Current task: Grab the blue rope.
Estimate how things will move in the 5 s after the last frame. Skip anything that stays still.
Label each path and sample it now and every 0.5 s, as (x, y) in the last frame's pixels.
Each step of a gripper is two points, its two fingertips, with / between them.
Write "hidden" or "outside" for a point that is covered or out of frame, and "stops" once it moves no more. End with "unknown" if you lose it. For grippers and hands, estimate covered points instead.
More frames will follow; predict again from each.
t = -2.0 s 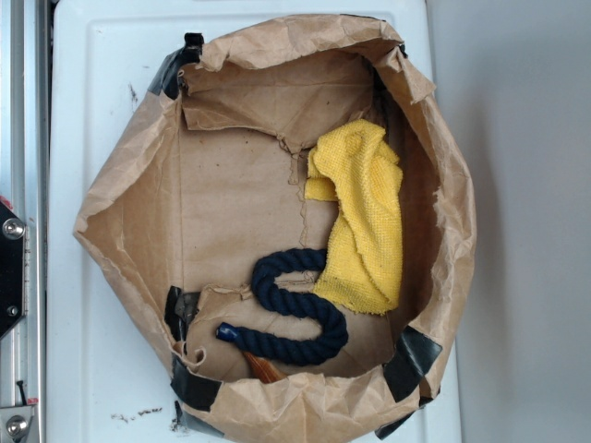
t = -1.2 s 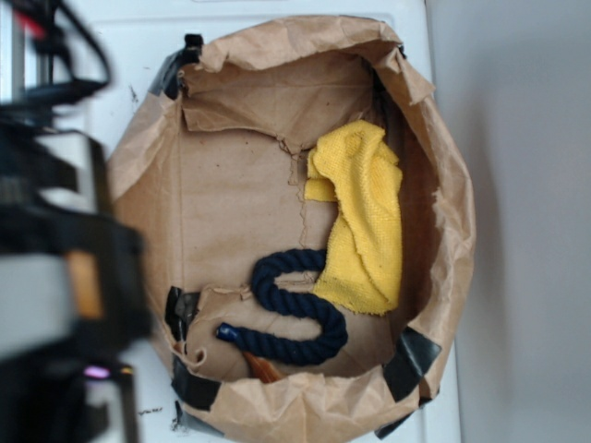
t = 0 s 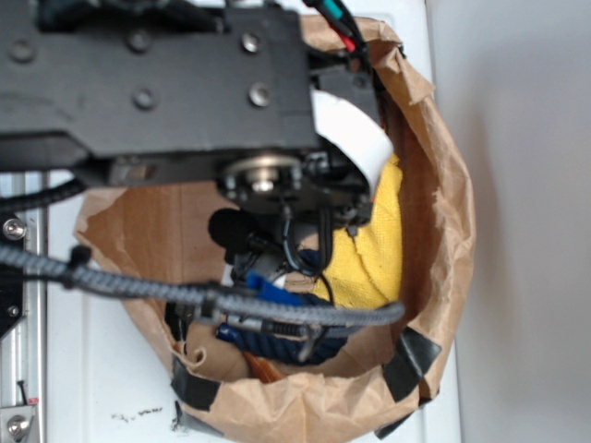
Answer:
blue rope: (291, 305) (291, 305) (291, 305) (292, 307) (299, 312) (301, 312) (307, 314) (314, 314) (325, 306) (314, 298) (302, 289)
yellow cloth: (359, 220) (359, 220) (359, 220) (359, 220) (359, 220) (360, 220) (361, 221) (363, 223) (364, 219) (360, 210) (357, 201)
black robot gripper: (249, 258)/(300, 157) (246, 261)/(299, 168) (246, 274)/(300, 191) (254, 299)/(307, 219) (254, 318)/(309, 242) (255, 322)/(310, 248) (272, 328)/(325, 251) (280, 325)/(331, 254) (295, 312)/(342, 238) (291, 285)/(342, 208) (286, 258)/(342, 178)

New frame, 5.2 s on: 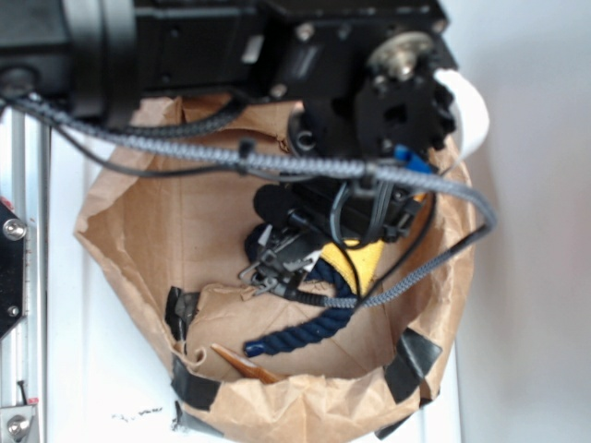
black robot gripper: (284, 247)/(342, 166) (267, 269)/(330, 186) (259, 295)/(323, 221) (257, 297)/(319, 225) (282, 323)/(328, 221) (296, 309)/(311, 204) (306, 295)/(289, 192) (313, 314)/(270, 219) (325, 341)/(272, 255) (336, 347)/(293, 273) (328, 338)/(305, 299)

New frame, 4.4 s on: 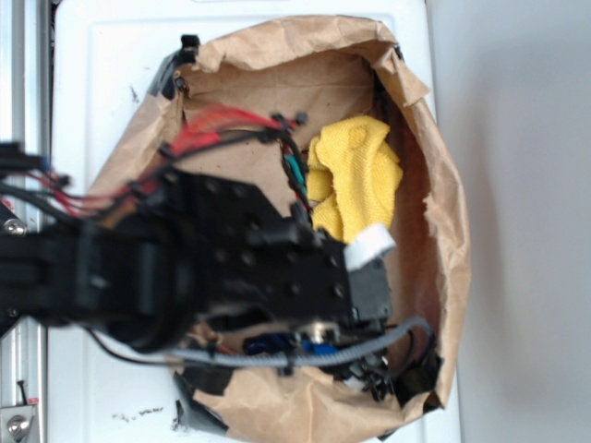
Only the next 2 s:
blue rope: (297, 285) (299, 289) (299, 277) (291, 239) (272, 210)
black robot gripper: (337, 349)/(291, 268) (330, 340)/(302, 294) (324, 317)/(309, 292) (316, 272)/(302, 247) (300, 243)/(286, 217)

